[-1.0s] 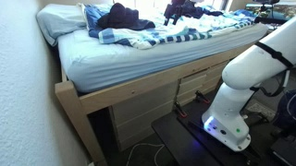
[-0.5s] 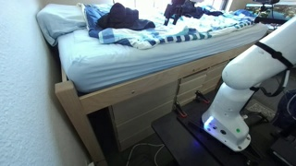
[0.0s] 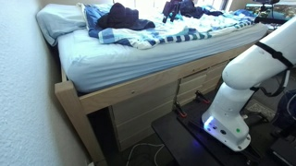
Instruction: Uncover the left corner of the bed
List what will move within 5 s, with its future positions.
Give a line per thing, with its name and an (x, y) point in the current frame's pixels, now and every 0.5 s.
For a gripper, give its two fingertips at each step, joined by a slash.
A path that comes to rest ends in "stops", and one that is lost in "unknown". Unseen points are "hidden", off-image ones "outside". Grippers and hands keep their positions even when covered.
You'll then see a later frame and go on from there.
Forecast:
blue and white patterned comforter: (163, 26) (163, 26) (163, 26) (163, 26) (163, 26) (163, 26) (163, 26) (164, 25) (166, 24) (167, 23) (169, 21)
black garment: (123, 19) (123, 19) (123, 19) (123, 19) (123, 19) (123, 19) (123, 19) (123, 17) (123, 15) (123, 13) (123, 6)
gripper: (171, 21)/(164, 22) (156, 7)/(152, 11) (142, 9)/(141, 15) (139, 12)/(139, 18) (124, 30)/(124, 37) (121, 38)/(120, 47) (125, 36)/(123, 46) (132, 34)/(130, 43) (130, 39)/(130, 42) (137, 25)/(136, 27) (153, 8)/(152, 9)

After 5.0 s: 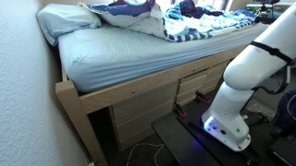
blue and white patterned comforter: (169, 21) (171, 18) (171, 18) (173, 17) (176, 18) (178, 20) stops
gripper: (153, 8)/(152, 9) outside outside outside outside (181, 9)/(180, 10) (178, 24)/(177, 25) (180, 22)/(176, 25) (183, 6)/(174, 13) outside/(161, 2) outside/(150, 1)

